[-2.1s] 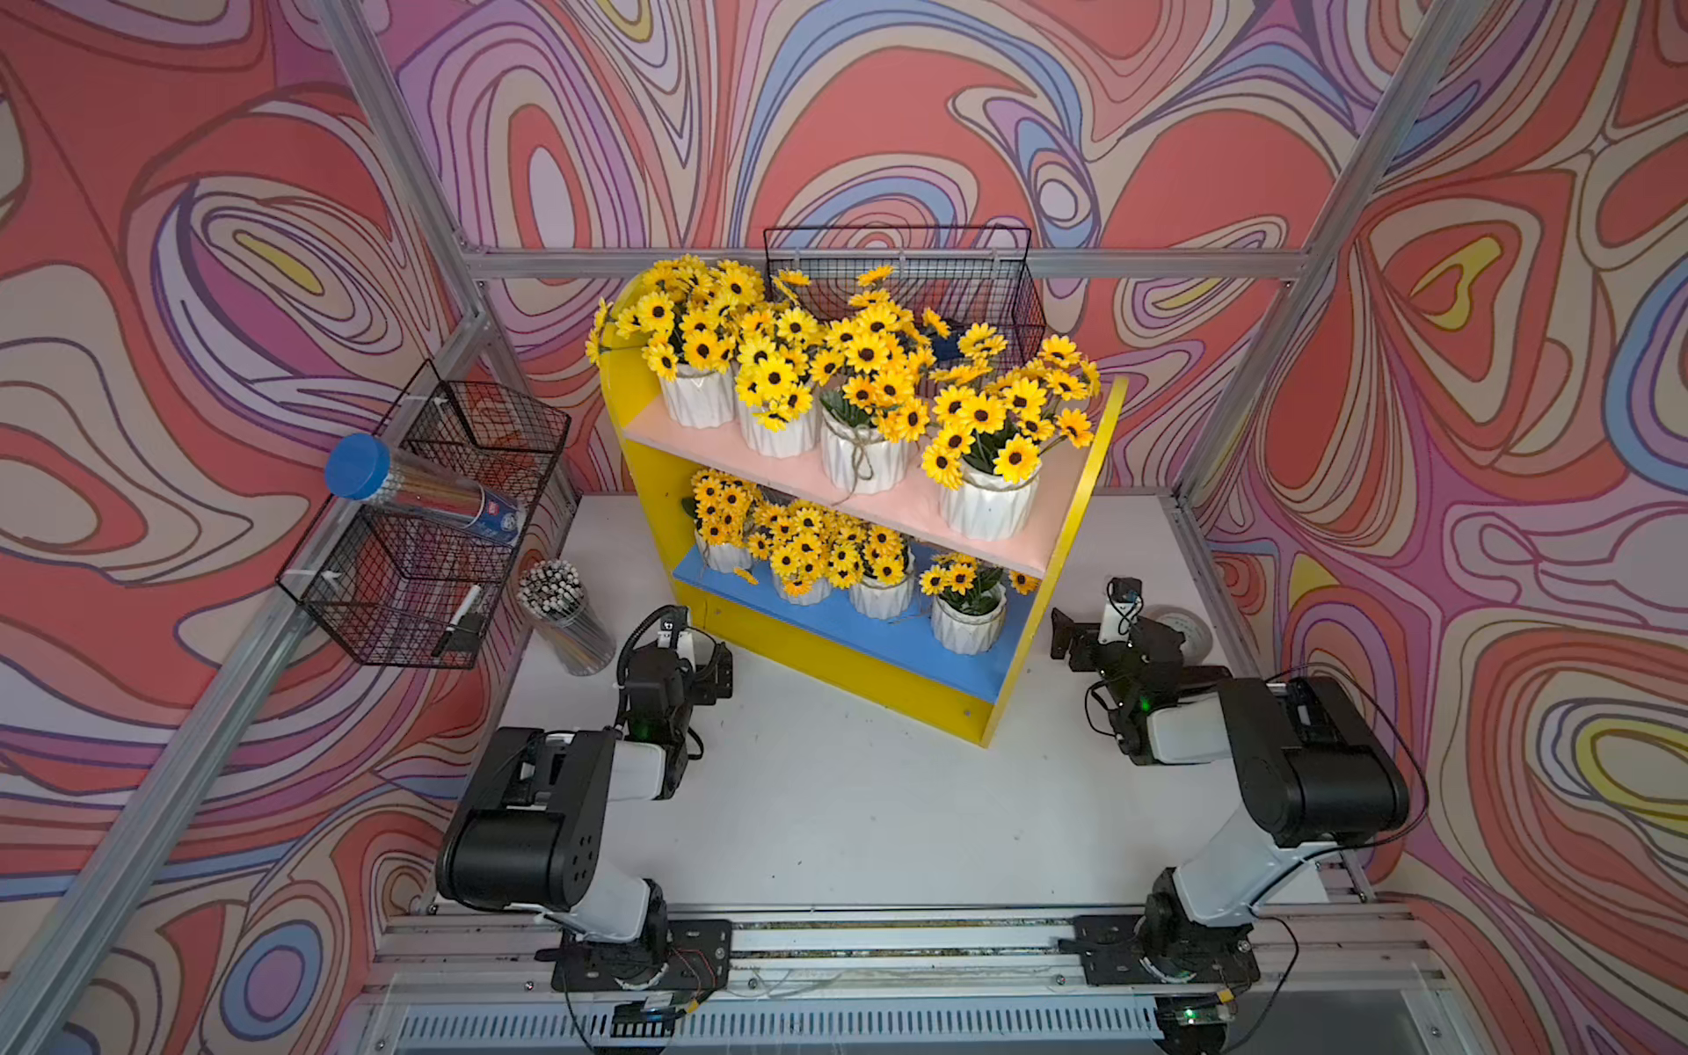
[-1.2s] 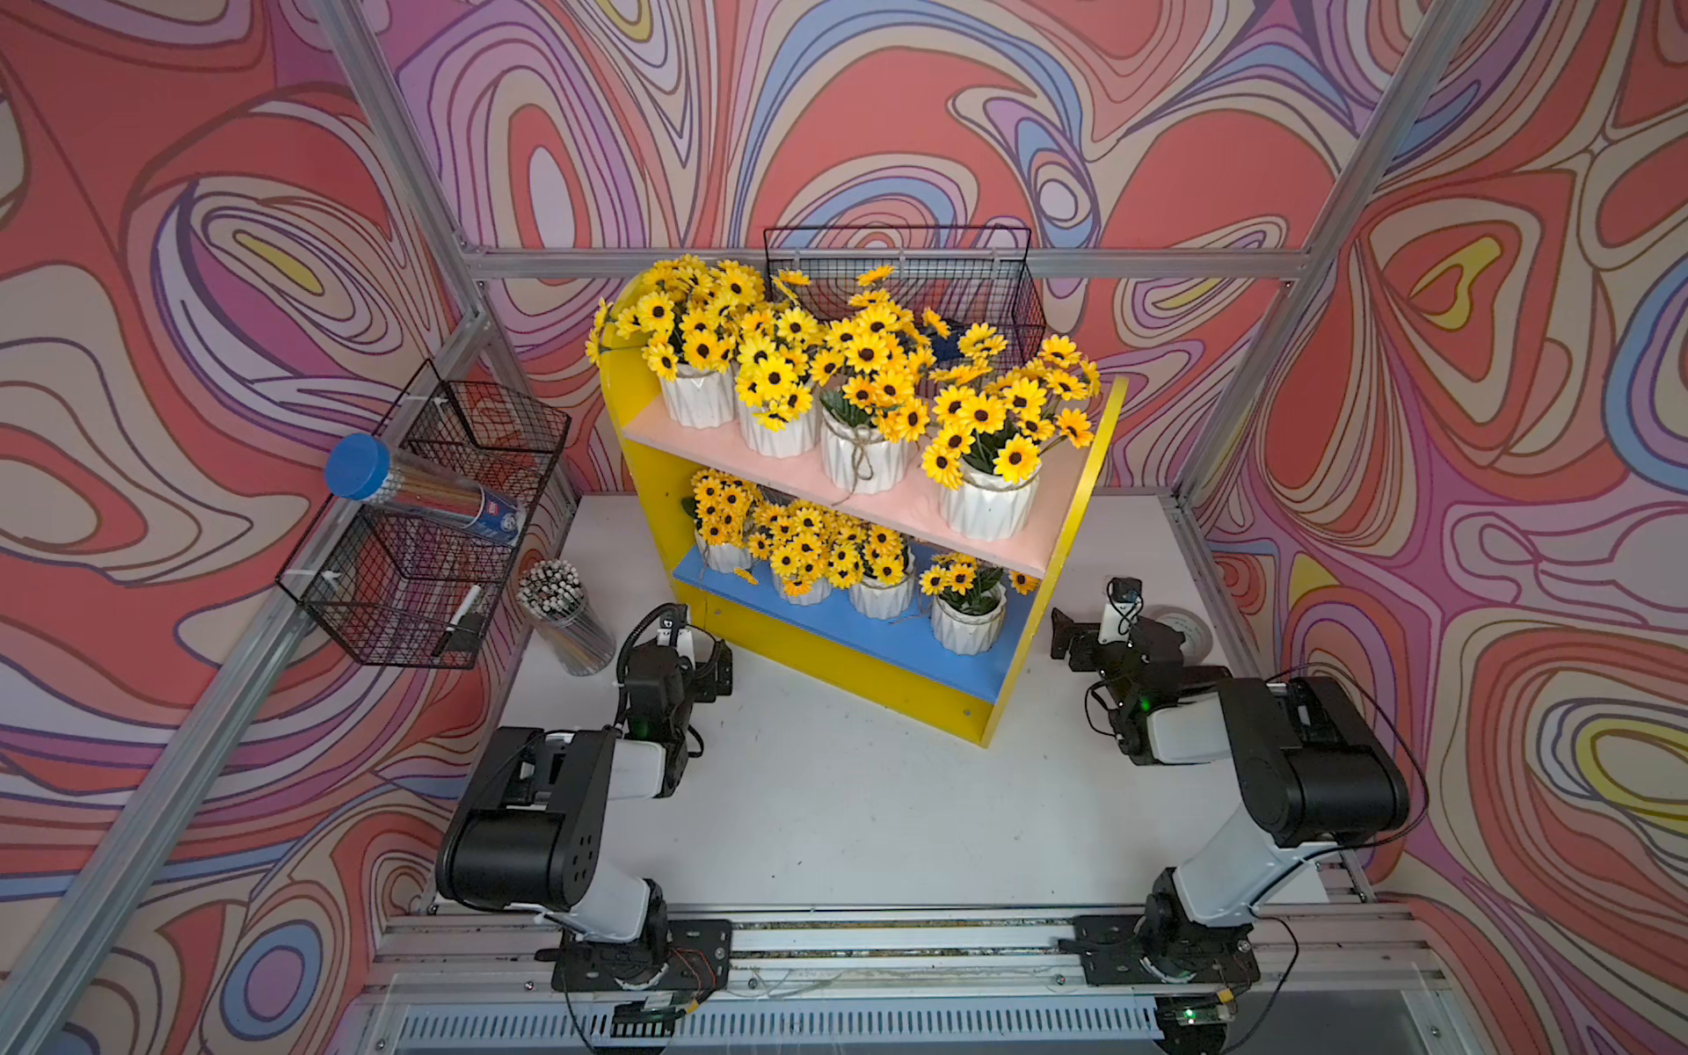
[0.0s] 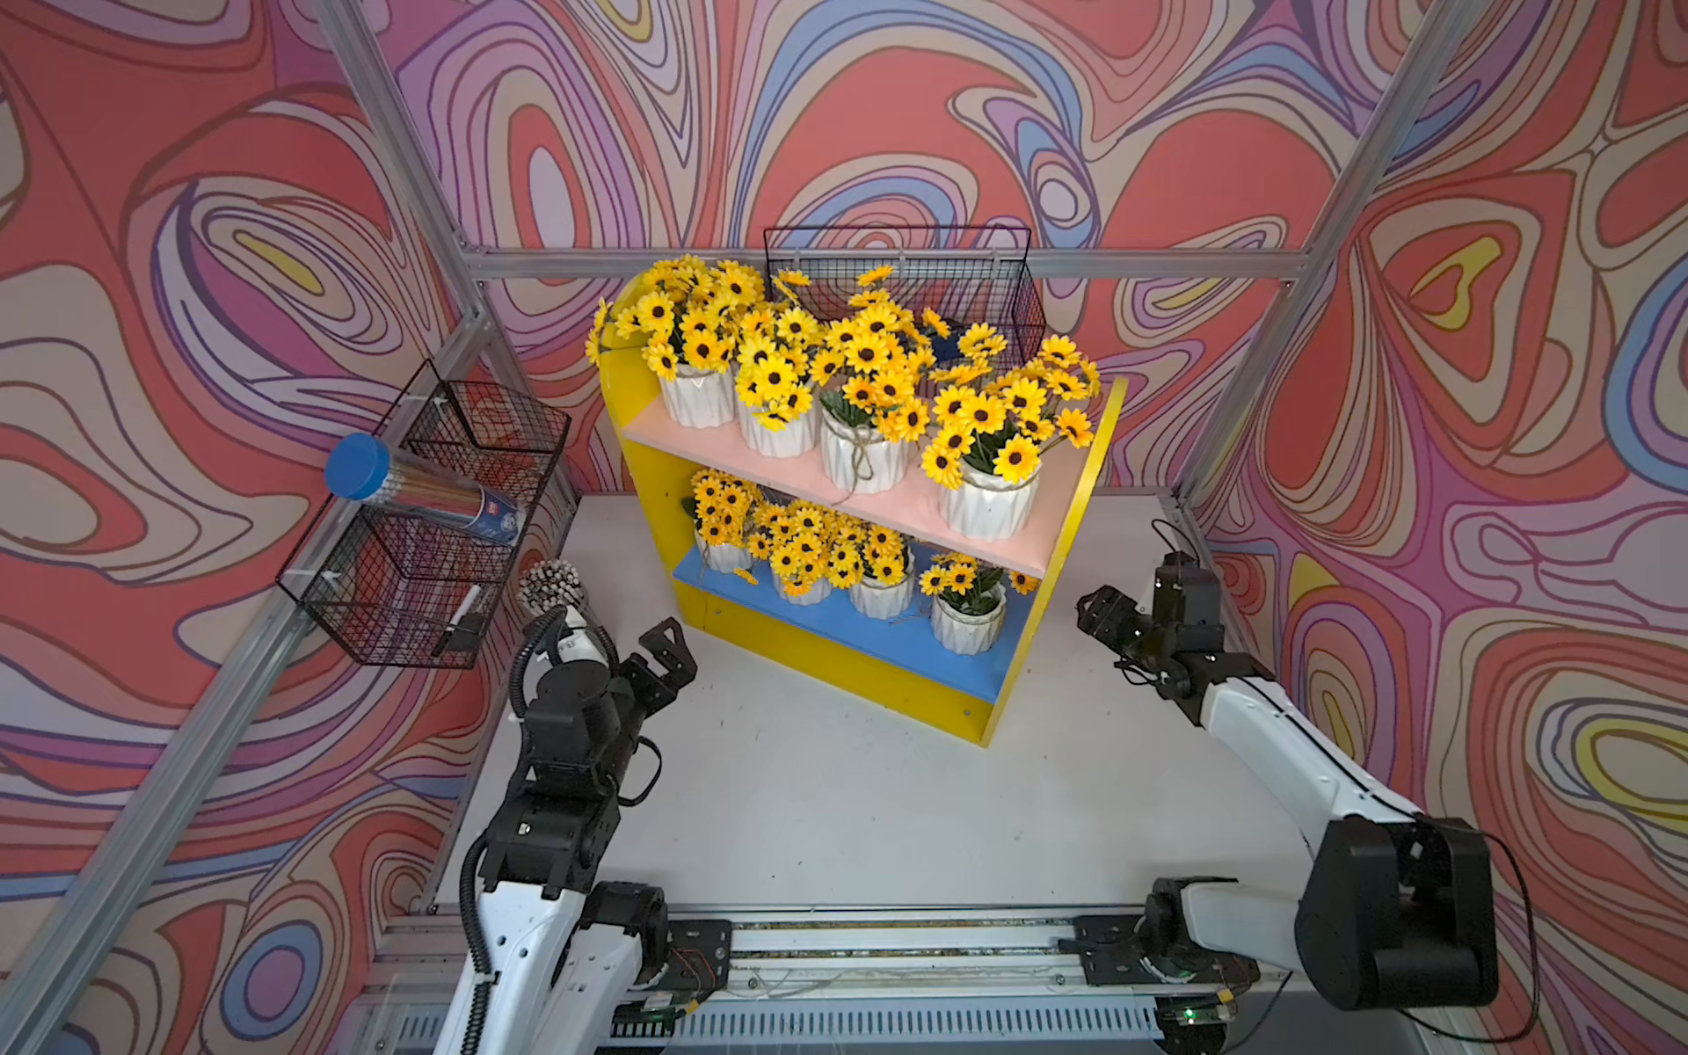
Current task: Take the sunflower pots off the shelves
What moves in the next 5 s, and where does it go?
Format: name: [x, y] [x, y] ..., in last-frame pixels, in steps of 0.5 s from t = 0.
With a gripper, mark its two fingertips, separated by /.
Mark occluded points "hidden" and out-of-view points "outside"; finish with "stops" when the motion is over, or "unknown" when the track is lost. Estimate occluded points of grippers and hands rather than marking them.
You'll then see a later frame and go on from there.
yellow shelf unit: [852, 535] [852, 535] [852, 535] [852, 535] [856, 525] [857, 505] [855, 486] stops
white sunflower pot: [1005, 438] [1005, 438] [1005, 438] [1005, 438] [1009, 427] [1014, 397] [1016, 365] stops
white sunflower pot with twine: [870, 393] [870, 393] [870, 393] [870, 393] [879, 385] [885, 368] [888, 351] stops
white sunflower pot: [968, 601] [968, 601] [968, 601] [968, 601] [972, 589] [977, 560] [976, 529] stops
white sunflower pot: [876, 567] [876, 567] [876, 567] [876, 567] [880, 559] [885, 542] [886, 523] stops
robot's left gripper: [616, 662]/[675, 621] [660, 689]/[714, 659] [675, 699]/[727, 671] [676, 700]/[727, 673] [676, 700]/[727, 673] [678, 698]/[729, 670] [680, 696]/[732, 667] [675, 677]/[727, 645] [688, 646]/[731, 618] stops
robot's right gripper: [1081, 602]/[1119, 626] [1038, 664]/[1084, 682] [991, 729]/[1038, 743] [974, 701]/[1015, 714] [976, 704]/[1017, 714] [987, 673]/[1028, 684] [988, 633]/[1028, 645] [984, 625]/[1022, 636] [992, 617]/[1032, 631] [1014, 616]/[1056, 630] [995, 593]/[1043, 599]

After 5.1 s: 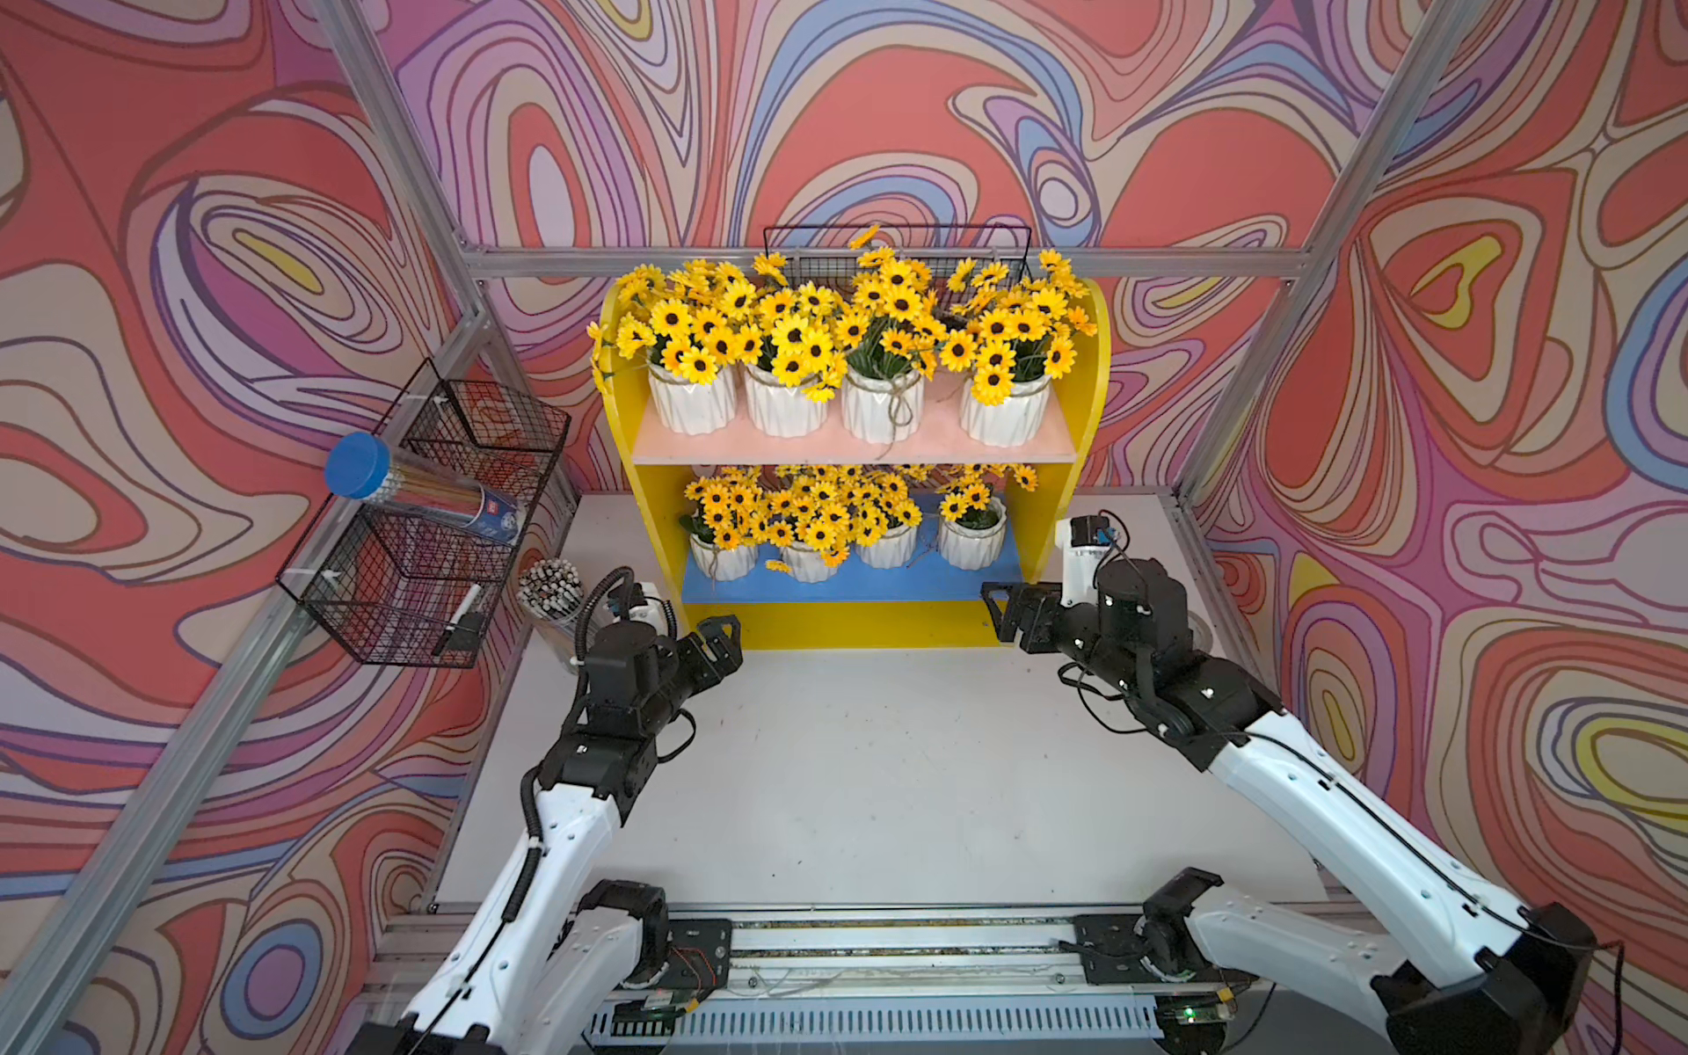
robot's left gripper: [688, 645]/[736, 621] [687, 686]/[742, 661] stops
robot's right gripper: [984, 588]/[1036, 588] [950, 553]/[1028, 525] [955, 446]/[1045, 424] [978, 419]/[1064, 404] [971, 409]/[1051, 393] [960, 401]/[1037, 382] [962, 396]/[1037, 377] [958, 384]/[1031, 367] [957, 381]/[1029, 363] [960, 379]/[1033, 357] [960, 364]/[1034, 343]

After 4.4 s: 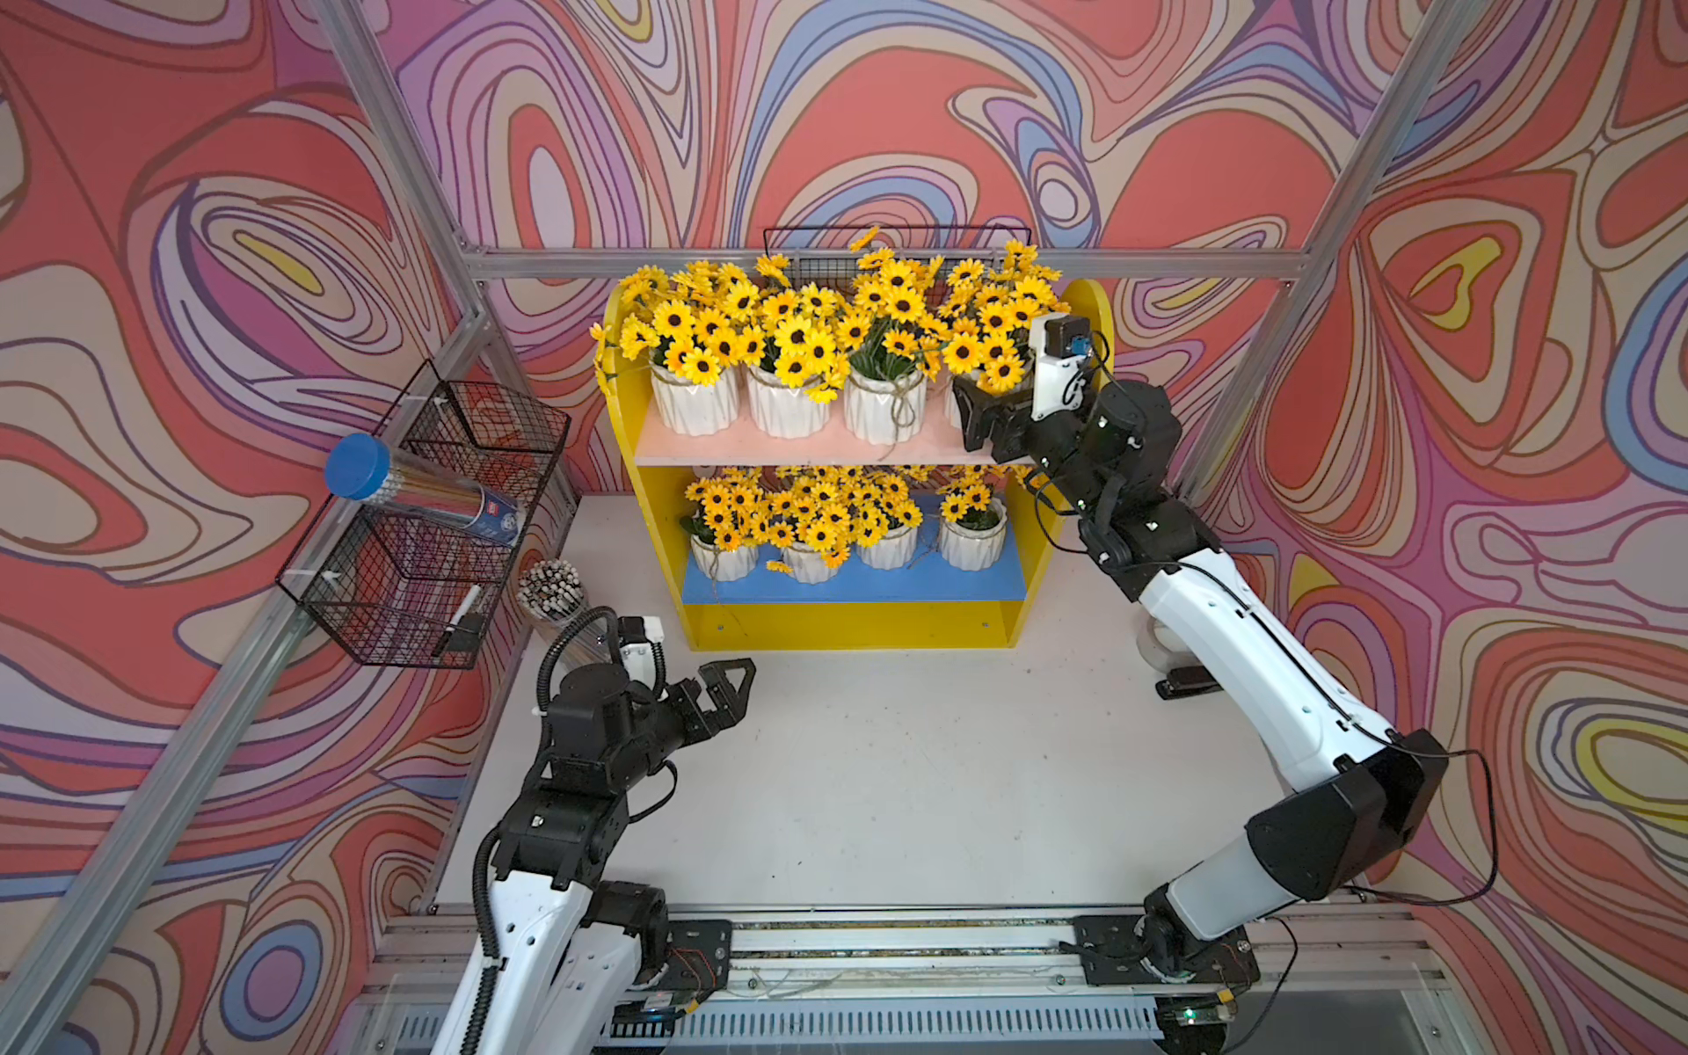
white sunflower pot: [997, 340] [997, 337] [997, 335] [997, 338] [997, 343] [1011, 343] [1045, 343] [1028, 380] [1002, 426] [937, 509] [876, 583]
robot's right gripper: [959, 380]/[1032, 359] [959, 369]/[1033, 347] [966, 360]/[1034, 341] [965, 361]/[1031, 342] [966, 368]/[1031, 347] [970, 370]/[1036, 348] [1006, 371]/[1076, 351] [1001, 397]/[1070, 375] [975, 458]/[1040, 421] [916, 547]/[968, 503] [858, 622]/[902, 574]

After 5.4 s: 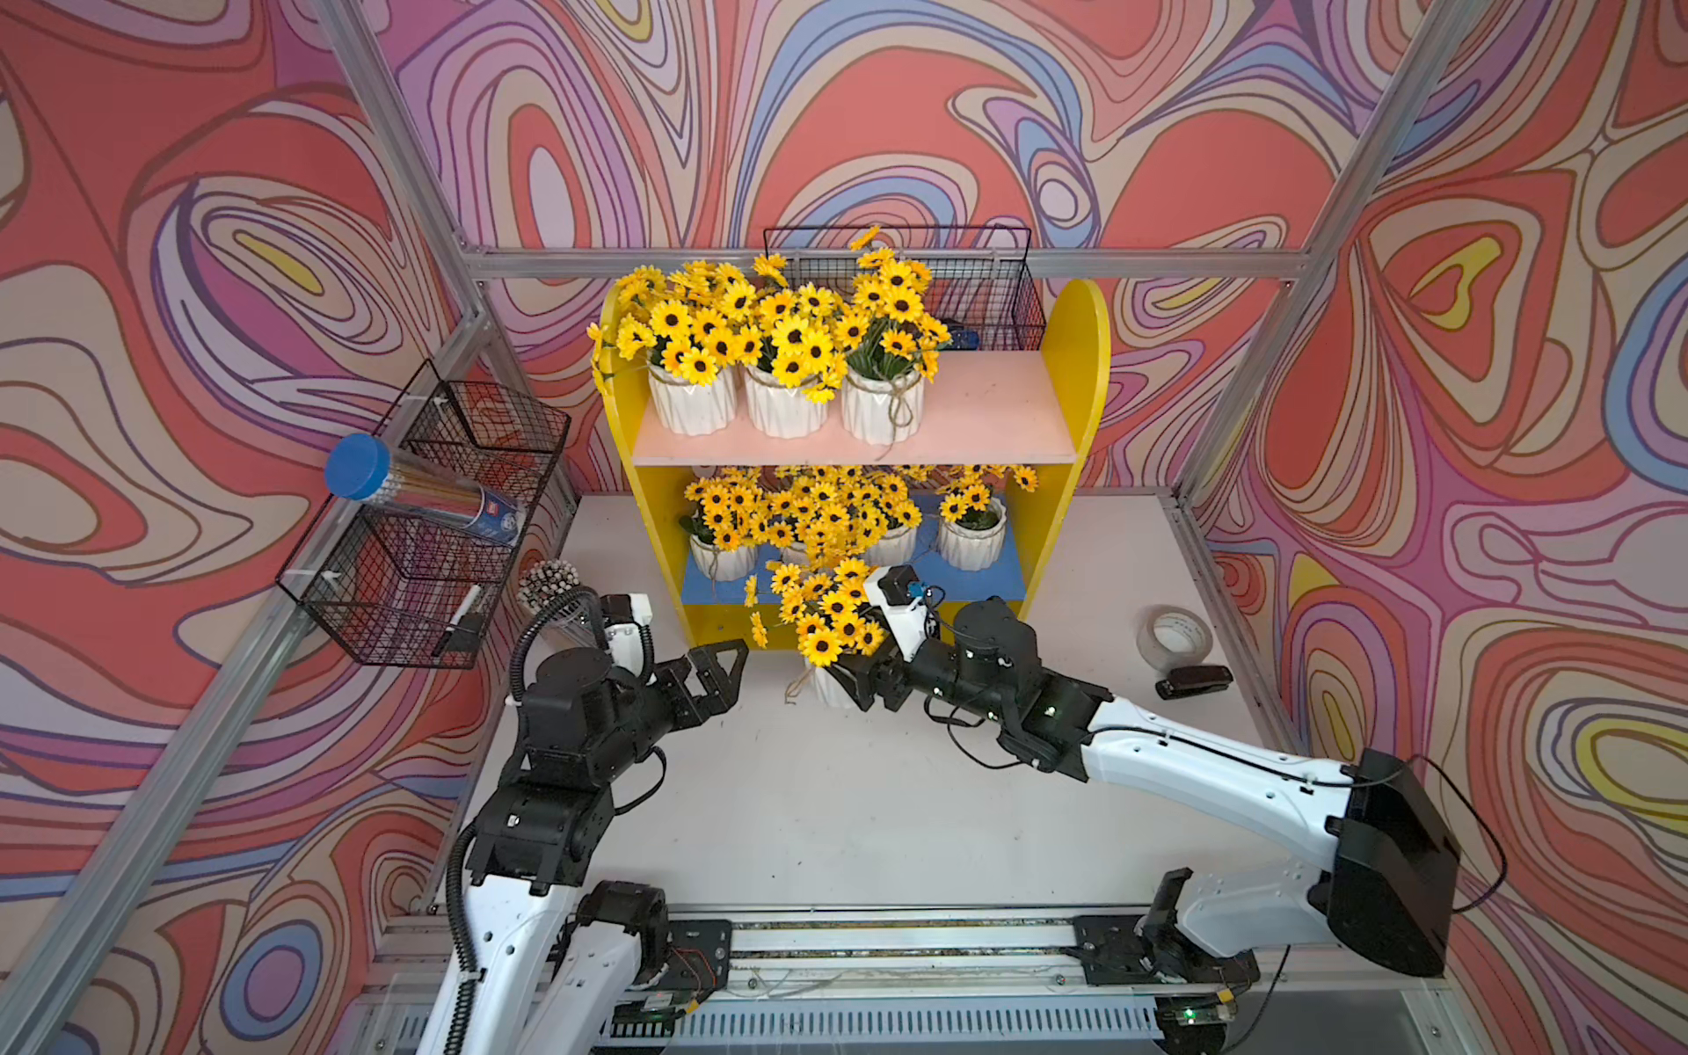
white sunflower pot: [826, 628] [781, 670] [751, 705] [724, 704] stops
robot's left gripper: [690, 662]/[745, 645] [683, 660]/[741, 643] [676, 658]/[737, 643] [672, 657]/[735, 644] [671, 656]/[734, 644] [668, 664]/[732, 651] [668, 659]/[732, 647] [680, 654]/[742, 642] [697, 629]/[757, 619] [734, 591]/[779, 596] [733, 569]/[781, 585]
robot's right gripper: [818, 654]/[859, 609] [770, 701]/[806, 658] [745, 740]/[780, 693] [709, 736]/[744, 689] [699, 733]/[735, 685] [725, 763]/[763, 710] [780, 777]/[820, 724] [816, 710]/[870, 657] [850, 600]/[925, 556] [895, 457]/[975, 429] [858, 422]/[931, 388]

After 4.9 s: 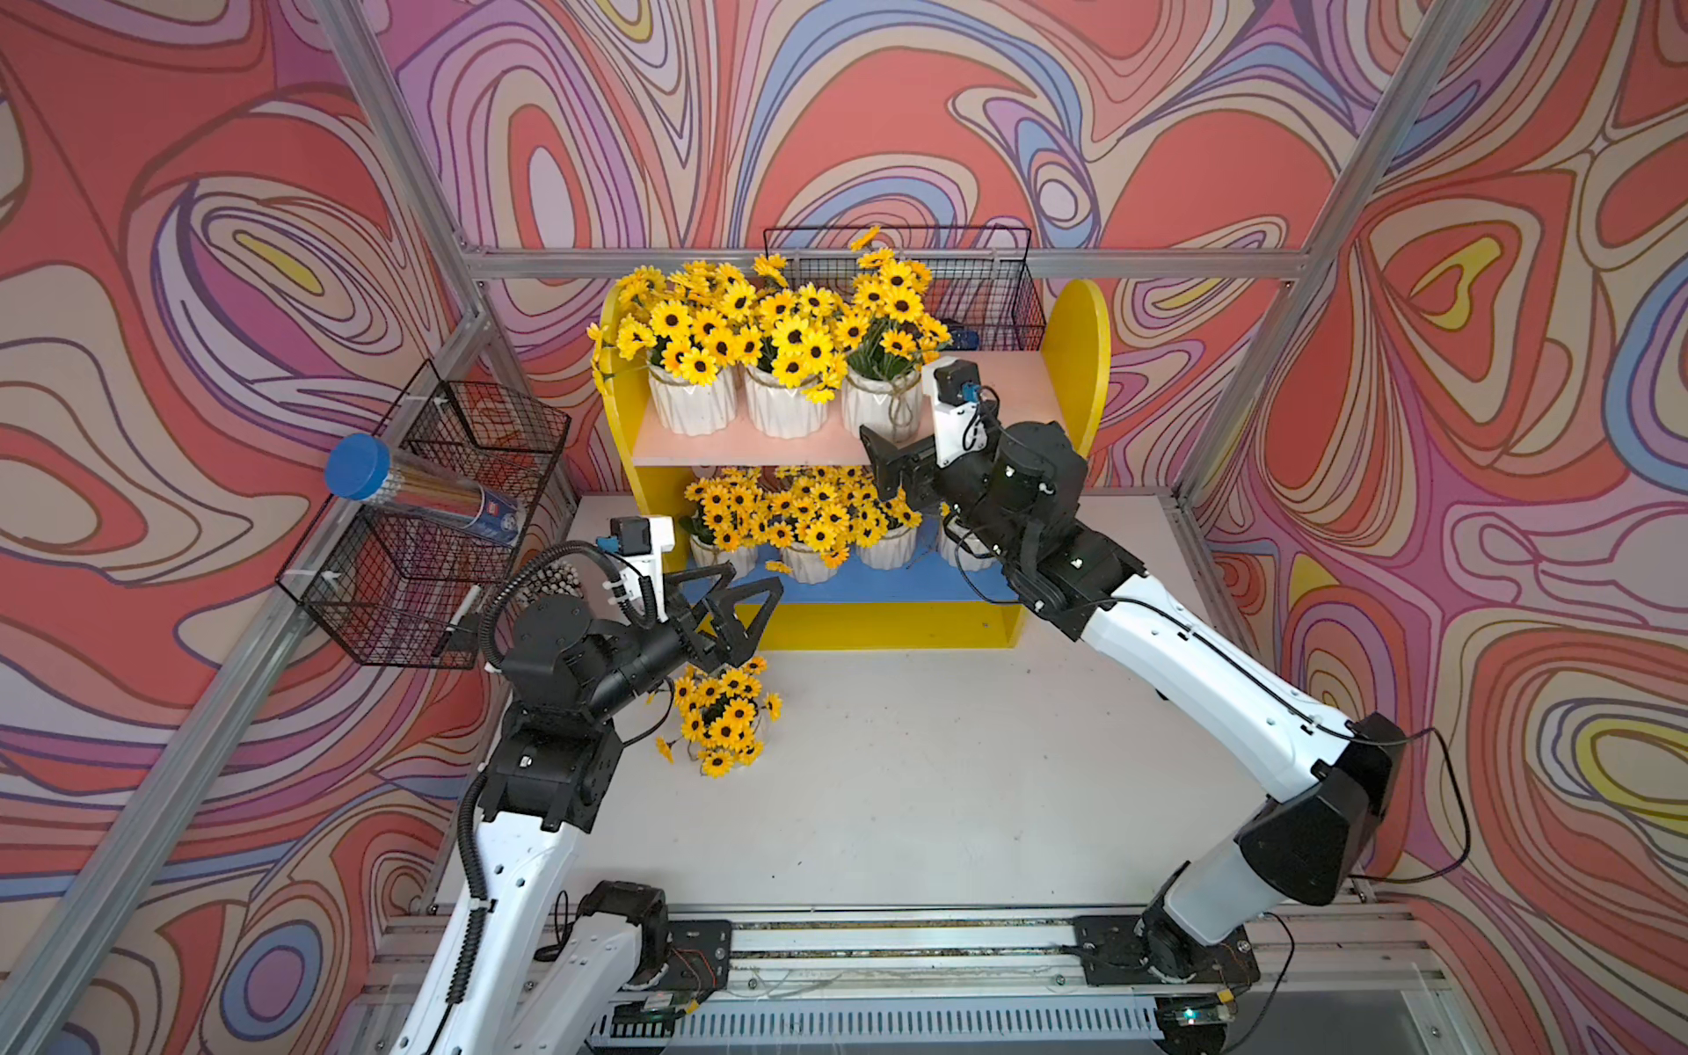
white sunflower pot with twine: [889, 346] [889, 346] [889, 346] [883, 343] [879, 341] [884, 343] [890, 345] [907, 332] [913, 366] [880, 462] [867, 540]
robot's right gripper: [864, 429]/[937, 396] [848, 387]/[922, 353] [844, 373]/[915, 345] [842, 363]/[906, 339] [837, 365]/[899, 339] [843, 365]/[906, 339] [850, 367]/[913, 340] [866, 355]/[932, 327] [880, 378]/[944, 347] [836, 486]/[893, 439] [833, 571]/[884, 526]

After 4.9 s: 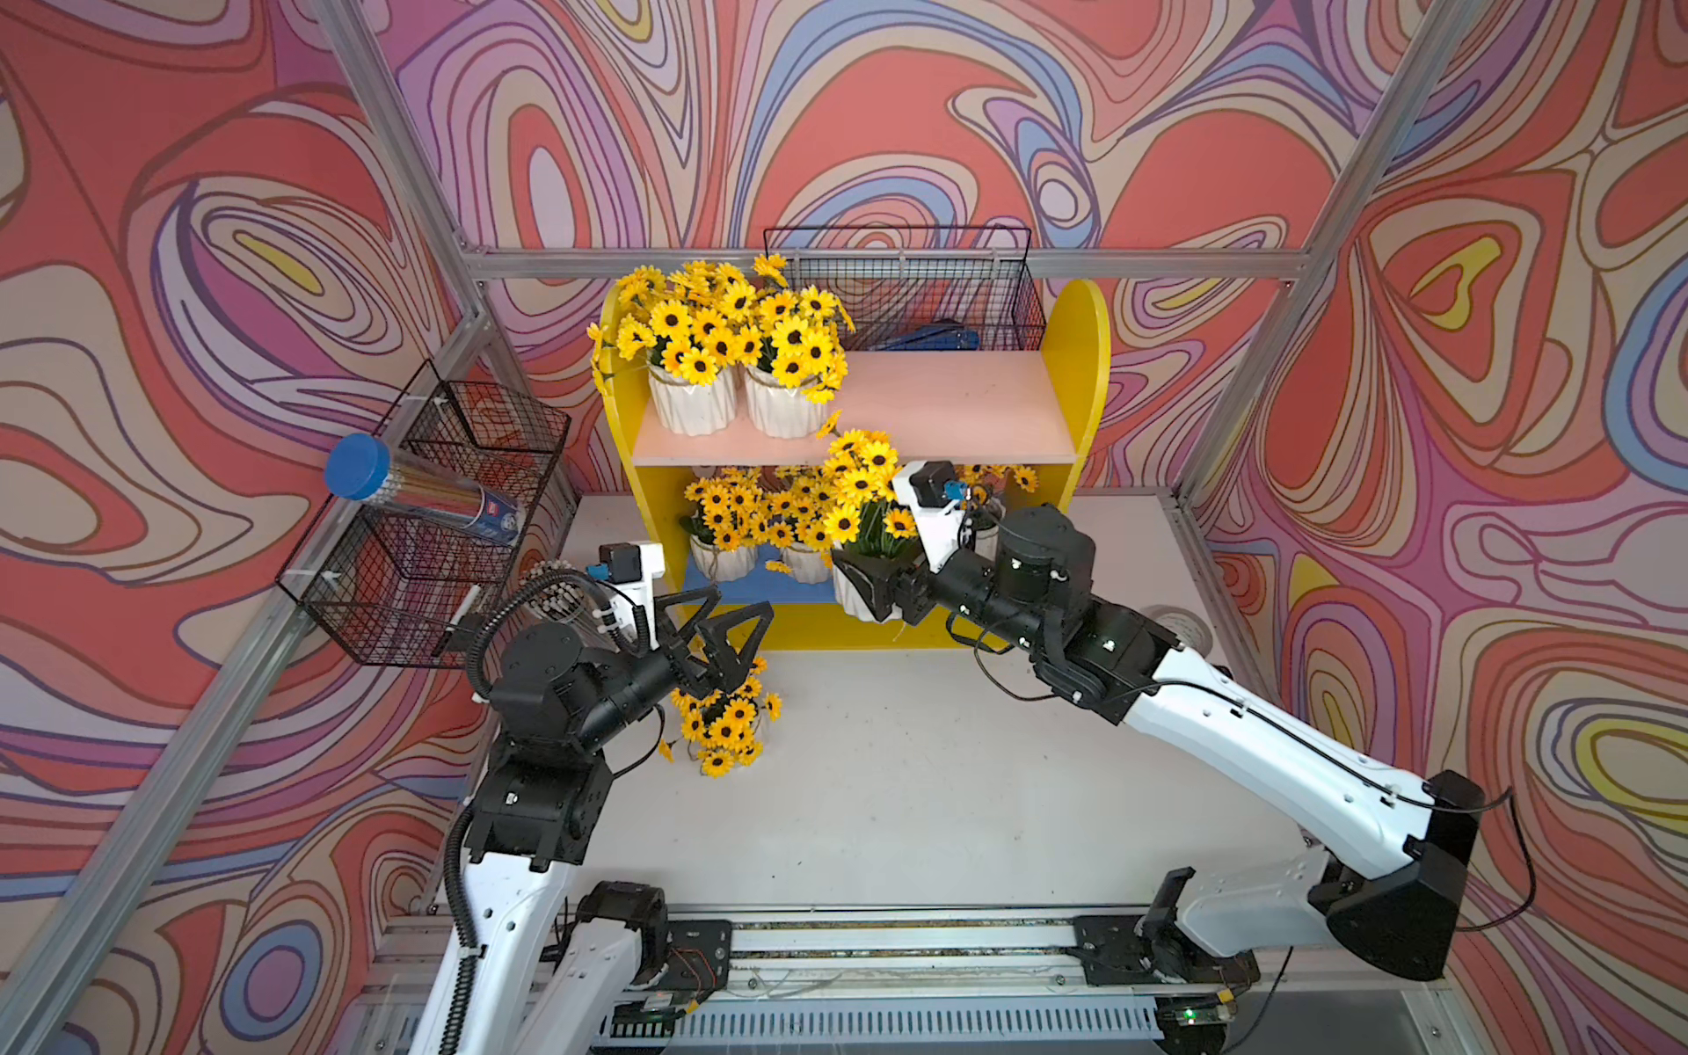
white sunflower pot with twine: [868, 525] [866, 598] [853, 642] [833, 667] [812, 691] [803, 694] [795, 698] [792, 701] [789, 704] [793, 709] [800, 714]
robot's left gripper: [720, 591]/[771, 608] [721, 600]/[773, 616] [705, 626]/[762, 633] [687, 662]/[749, 664] stops
robot's right gripper: [835, 553]/[887, 507] [838, 627]/[884, 587] [812, 694]/[853, 656] [798, 728]/[839, 690] [788, 724]/[830, 688] [774, 727]/[817, 691] [773, 745]/[822, 703] [789, 777]/[837, 730] [769, 747]/[817, 701] [784, 757]/[830, 708] [799, 769]/[844, 719]

